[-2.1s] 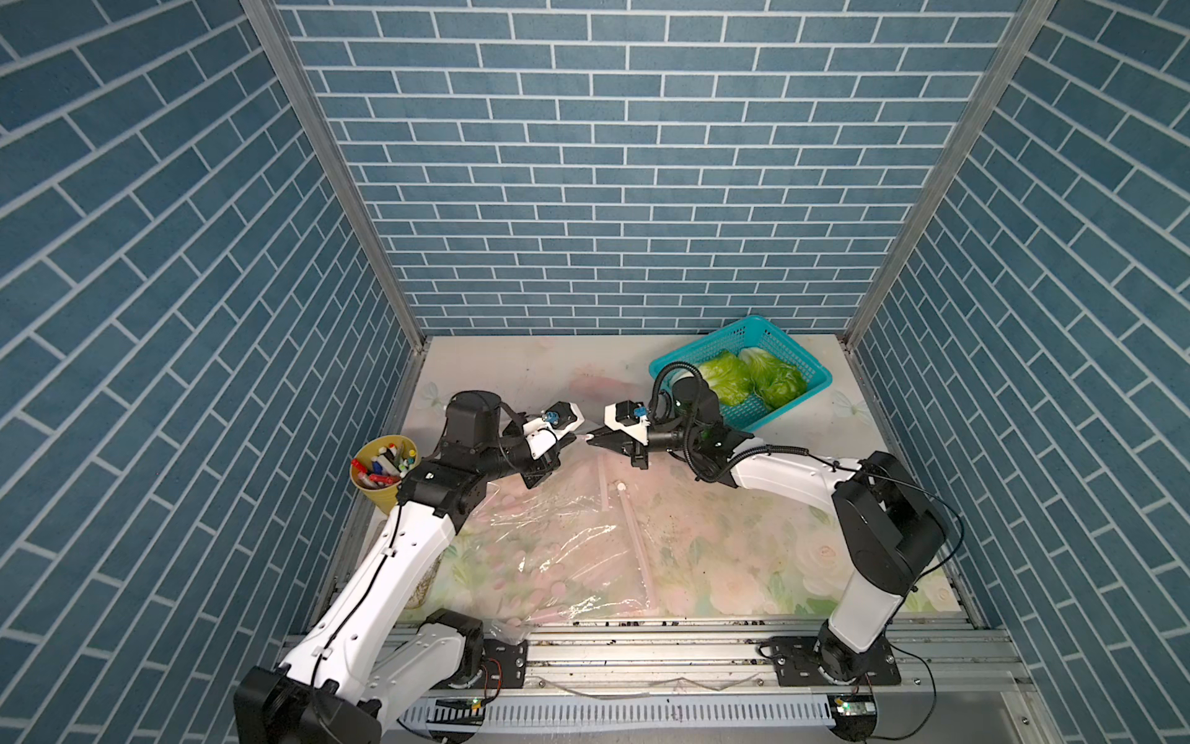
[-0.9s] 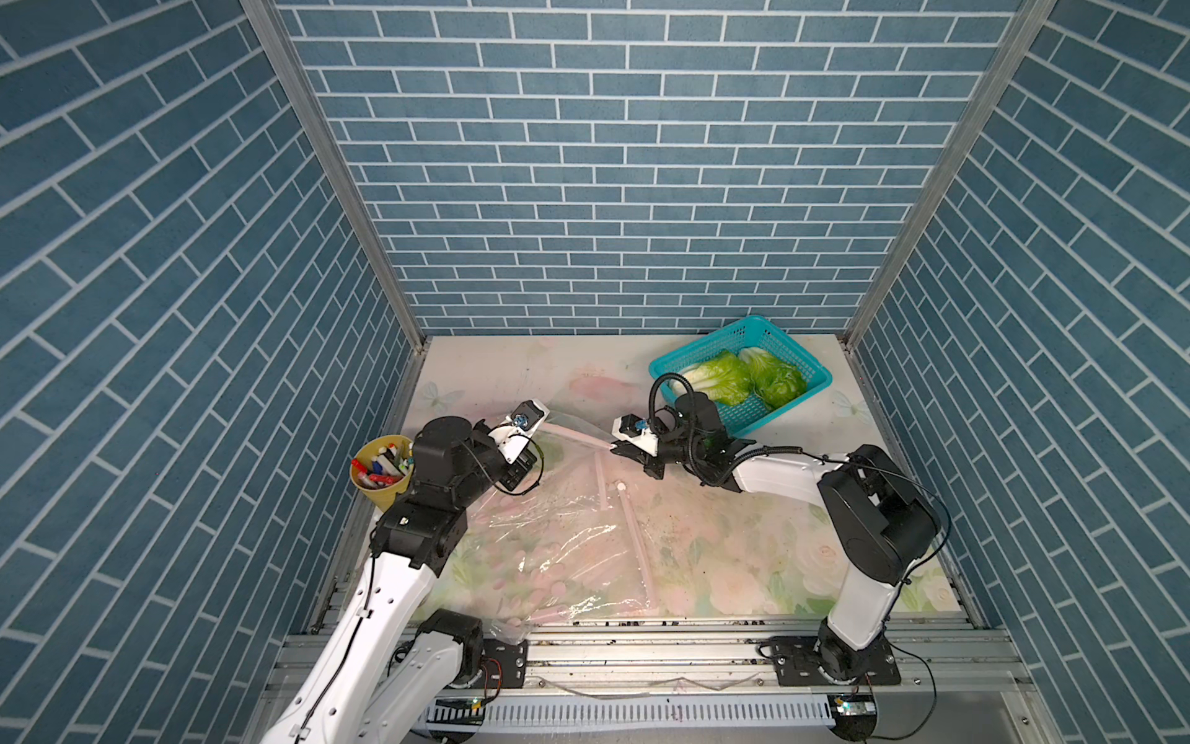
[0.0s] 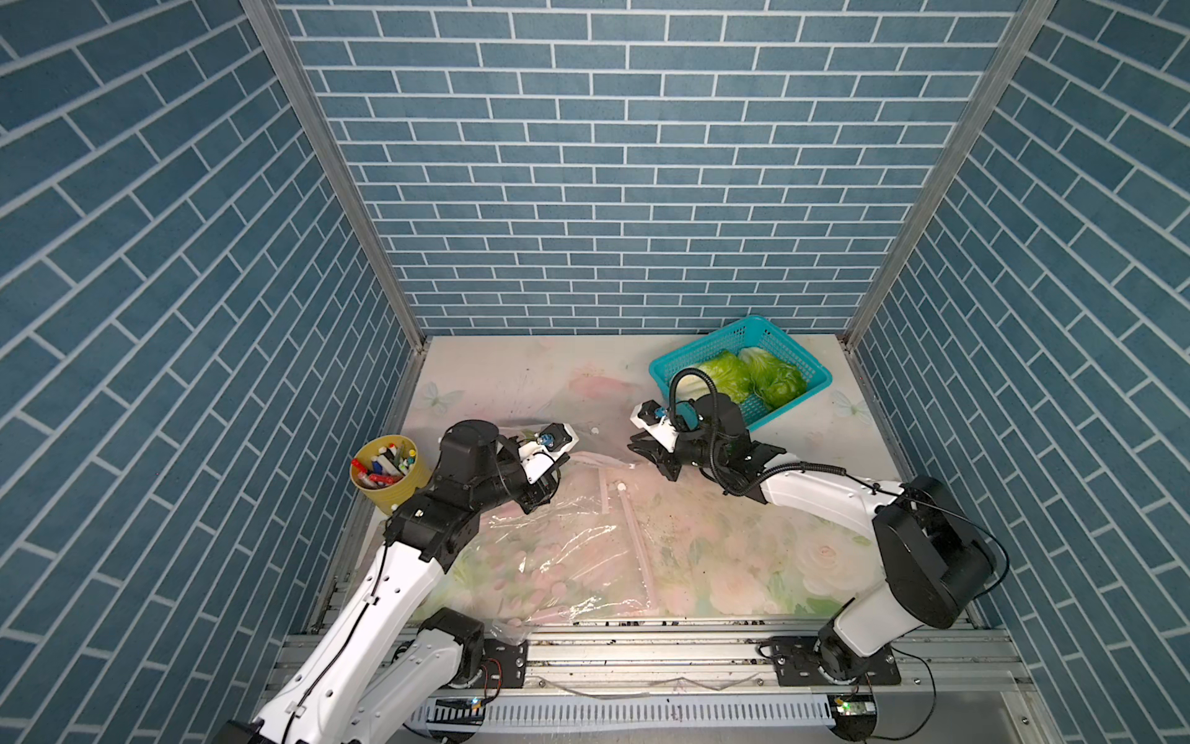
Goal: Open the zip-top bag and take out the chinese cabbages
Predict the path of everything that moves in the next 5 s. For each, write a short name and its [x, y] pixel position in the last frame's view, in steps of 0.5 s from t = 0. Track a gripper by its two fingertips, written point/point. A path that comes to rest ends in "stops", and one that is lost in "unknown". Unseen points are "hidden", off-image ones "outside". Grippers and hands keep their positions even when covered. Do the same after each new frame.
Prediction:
robot's left gripper: [568, 457]/[568, 458] [569, 458]/[570, 459] [569, 458]/[570, 459] [571, 458]/[572, 459] [573, 457]/[573, 458] [538, 426]/[578, 458] [480, 419]/[520, 417] [485, 446]/[516, 442] [486, 448]/[518, 443] [488, 450]/[519, 444] [476, 443]/[515, 434]
robot's right gripper: [629, 447]/[632, 441] [622, 464]/[622, 463] [617, 467]/[618, 467] [605, 463]/[606, 463] [584, 462]/[588, 458] [583, 417]/[598, 411] [576, 445]/[582, 442] [577, 437]/[585, 432] [558, 423]/[559, 423] [567, 469]/[567, 469] [585, 470]/[590, 466]

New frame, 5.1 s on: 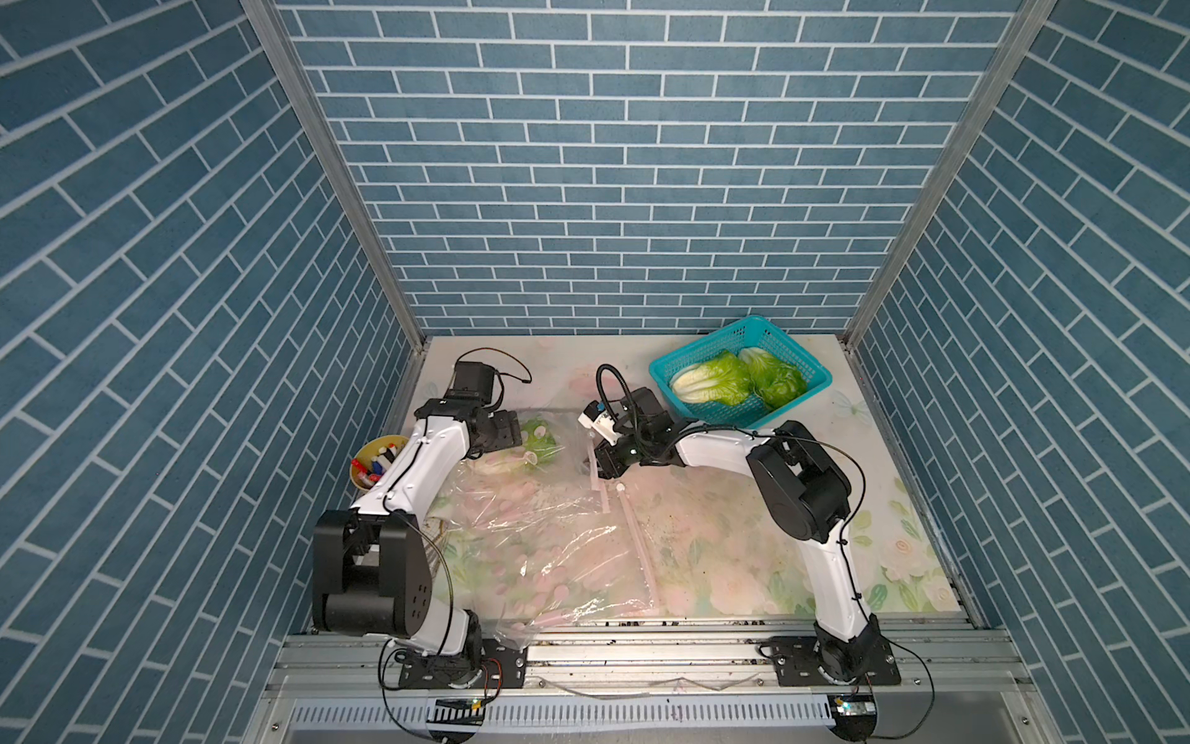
robot's left gripper: [474, 444]/[513, 435] [475, 445]/[511, 436] [475, 447]/[512, 438] [475, 449]/[512, 440] [476, 449]/[513, 440] [477, 449]/[514, 441] [470, 452]/[509, 443] [453, 463]/[486, 450] [473, 441]/[500, 431] [484, 435]/[511, 427] [487, 433]/[514, 427]
robot's right gripper: [578, 471]/[585, 465] [608, 468]/[615, 461] [613, 440]/[617, 436] [606, 439]/[609, 437] [598, 451]/[601, 449] [586, 444]/[592, 438] [575, 451]/[585, 442] [565, 450]/[573, 439] [560, 448]/[565, 432] [557, 448]/[562, 430] [557, 433]/[571, 415]

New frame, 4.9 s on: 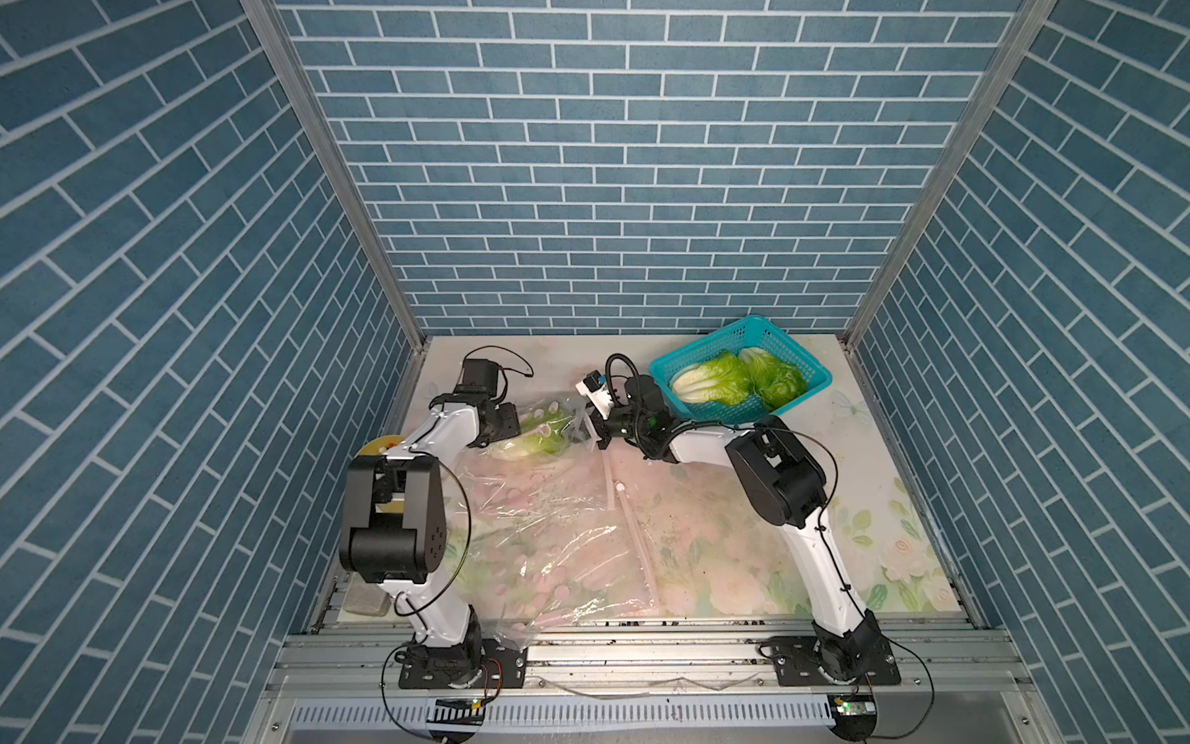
chinese cabbage: [532, 437] [534, 437] [534, 437] [537, 438] [550, 428] [564, 417] [556, 423] [551, 428] [549, 432] [553, 435] [571, 445]
robot's left gripper: [486, 433]/[514, 427] [488, 433]/[515, 427] [490, 432]/[516, 426] [481, 431]/[523, 419] [485, 448]/[524, 425] [495, 451]/[521, 420] [490, 438]/[502, 398] [497, 428]/[501, 406] [499, 424]/[500, 423] [471, 438]/[471, 437] [452, 452]/[453, 451]
robot's right gripper: [558, 433]/[570, 415] [551, 439]/[560, 425] [543, 442]/[549, 432] [546, 439]/[547, 438] [569, 424]/[569, 424] [575, 410]/[575, 410] [570, 417]/[571, 417] [559, 427]/[560, 427] [562, 428]/[562, 428] [574, 435]/[574, 434] [595, 445]/[595, 444]

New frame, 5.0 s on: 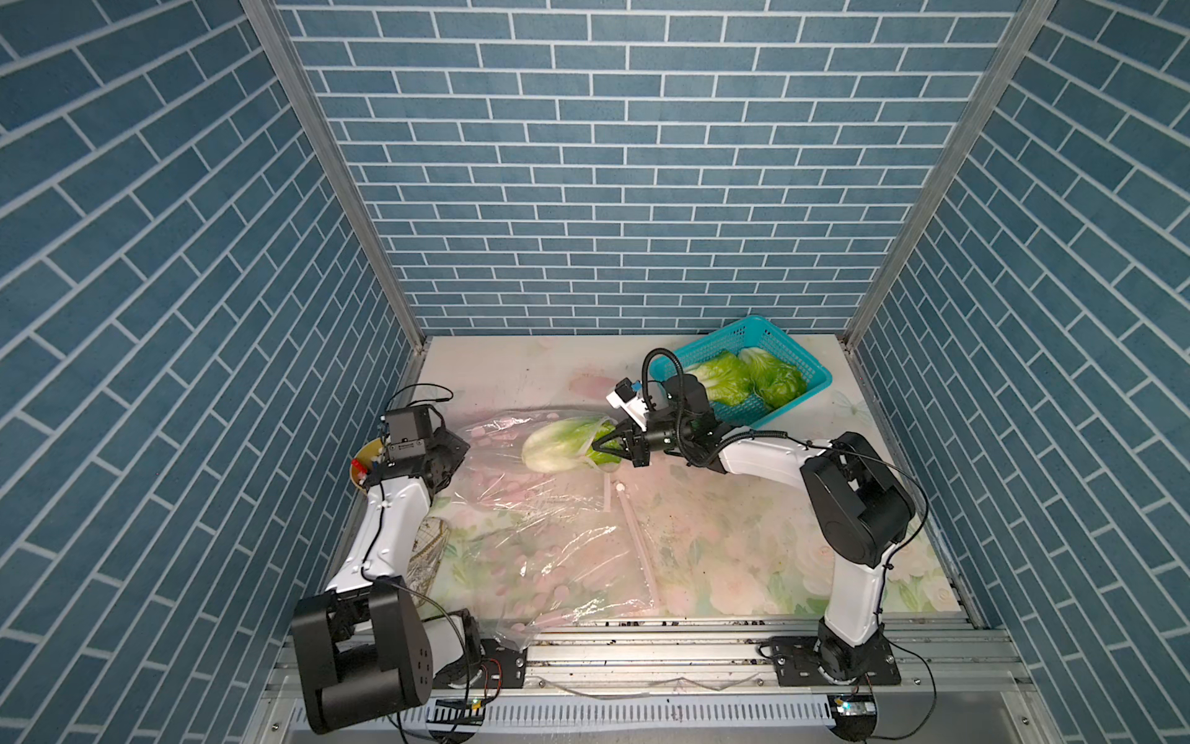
chinese cabbage: [571, 445] [586, 448] [612, 428] [644, 382] [689, 350] [747, 362] [757, 377] [744, 400] stops
robot's left gripper: [452, 452]/[453, 451] [438, 457]/[439, 457] [440, 461]/[441, 460] [429, 467]/[430, 467] [424, 475]/[451, 445] [426, 439]/[466, 408] [446, 429]/[487, 404] [454, 423]/[495, 400] [490, 408]/[533, 390] [504, 406]/[549, 391] [507, 407]/[552, 393]
robot's right gripper: [595, 445]/[595, 444] [613, 441]/[613, 441] [639, 419]/[639, 418] [671, 383]/[671, 382] [696, 345]/[697, 344] [775, 359]/[776, 358] [765, 378]/[766, 378] [749, 400]/[749, 399] [732, 410]/[734, 409] [740, 392]/[767, 373] [729, 378]/[730, 378]

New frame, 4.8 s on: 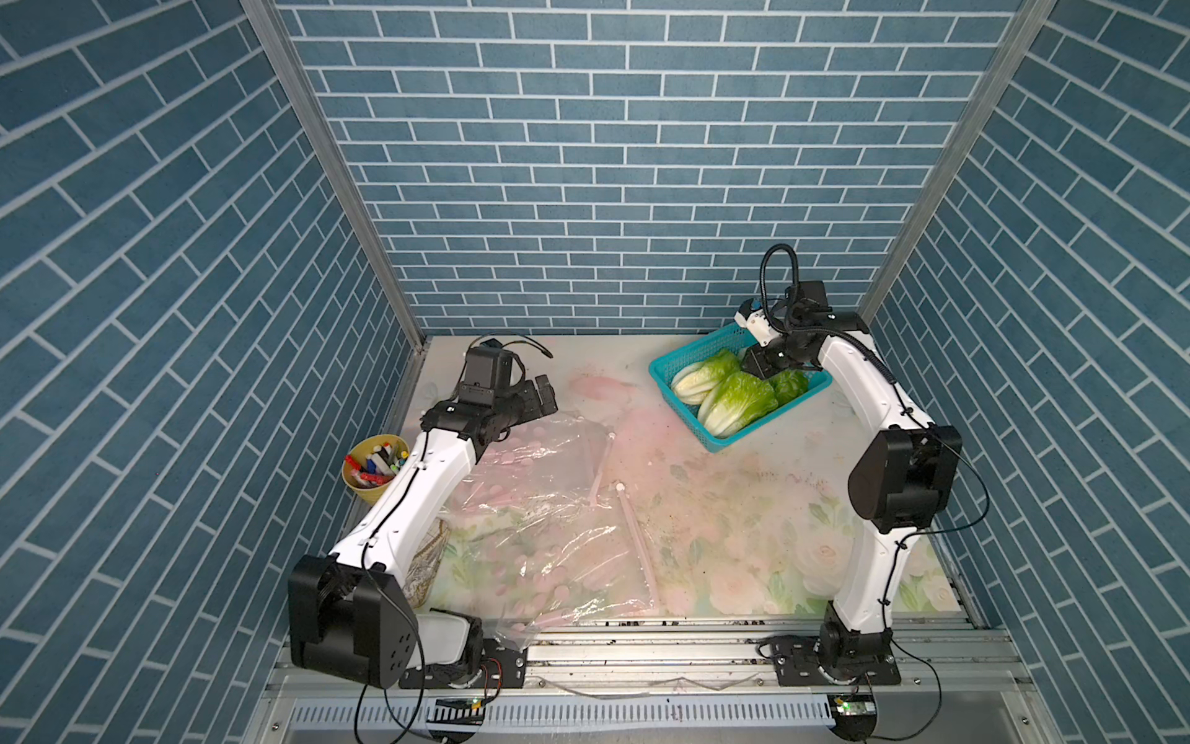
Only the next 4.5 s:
robot's left gripper: [508, 406]/[552, 392] [506, 408]/[551, 395] [504, 406]/[550, 393] [503, 409]/[550, 397] [488, 389]/[539, 388] [471, 412]/[524, 413] [447, 442]/[500, 434] [457, 451]/[506, 449] [464, 431]/[511, 434] [467, 438]/[513, 439]
robot's right gripper: [741, 368]/[748, 365] [728, 392]/[729, 392] [747, 394]/[748, 394] [734, 390]/[734, 390] [752, 369]/[756, 369] [752, 389]/[778, 385] [782, 423]/[829, 422] [791, 445]/[837, 449] stops

